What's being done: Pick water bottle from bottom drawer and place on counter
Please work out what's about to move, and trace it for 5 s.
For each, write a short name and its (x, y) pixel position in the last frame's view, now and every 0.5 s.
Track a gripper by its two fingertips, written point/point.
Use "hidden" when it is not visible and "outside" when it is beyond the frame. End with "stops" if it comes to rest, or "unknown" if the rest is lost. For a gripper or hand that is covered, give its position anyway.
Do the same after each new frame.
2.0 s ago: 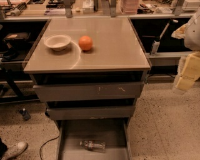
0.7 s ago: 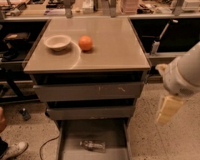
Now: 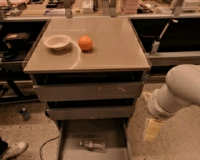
robot gripper: (147, 140)/(144, 94) (140, 145)/(140, 99) (128, 151)/(132, 110) (120, 155)/(126, 118) (117, 155)/(123, 119) (114, 154)/(120, 121) (112, 154)/(118, 122) (107, 154)/(114, 124) (102, 155)/(109, 126) (98, 156)/(105, 129) (96, 157)/(102, 131)

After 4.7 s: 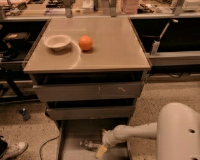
clear plastic water bottle: (93, 146) (93, 146) (93, 146) (93, 146) (93, 146) (93, 146) (93, 146) (93, 145) (94, 142) (93, 135) (92, 128)
robot gripper: (97, 157)/(103, 130) (95, 157)/(102, 131) (94, 158)/(100, 133) (92, 158)/(99, 134) (92, 159)/(97, 135) (91, 155)/(95, 138) (91, 152)/(95, 140) (91, 150)/(95, 140) (92, 146)/(95, 137) (90, 139)/(95, 131) (88, 132)/(94, 124)

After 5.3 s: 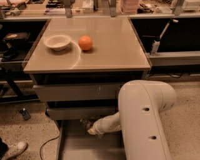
clear plastic water bottle: (92, 128) (99, 140) (102, 145) (104, 147) (107, 148) (109, 150) (112, 150) (117, 146) (122, 138) (122, 135) (124, 132)
robot gripper: (88, 132)/(94, 124) (94, 143)/(100, 136) (97, 148)/(104, 141) (99, 149)/(107, 142) (101, 151)/(109, 144) (102, 152)/(112, 145) (104, 151)/(115, 145) (110, 148)/(121, 141) (115, 140)/(126, 132) (115, 138)/(127, 130) (117, 135)/(128, 127)

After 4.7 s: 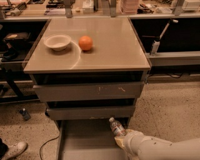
clear plastic water bottle: (122, 135) (125, 130) (127, 126) (130, 121) (133, 108) (135, 96) (134, 89) (136, 78) (139, 63) (139, 51) (135, 42)
robot gripper: (115, 138)/(127, 130) (117, 133)/(129, 125) (119, 129)/(131, 120) (122, 124)/(134, 115) (125, 112)/(138, 102) (127, 100)/(140, 89) (127, 93)/(140, 82) (129, 82)/(142, 72) (131, 68)/(144, 57) (131, 55)/(143, 44) (127, 47)/(139, 36)

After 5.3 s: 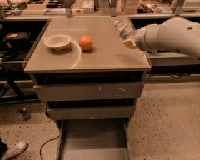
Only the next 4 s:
clear plastic water bottle: (130, 38) (125, 31) (121, 29) (118, 32) (115, 36) (113, 39) (111, 42) stops
robot gripper: (123, 43)/(135, 32) (118, 36)/(129, 26) (113, 33)/(124, 24) (111, 36)/(121, 27) (109, 39)/(118, 31) (108, 42)/(116, 34) (106, 45)/(114, 37) stops

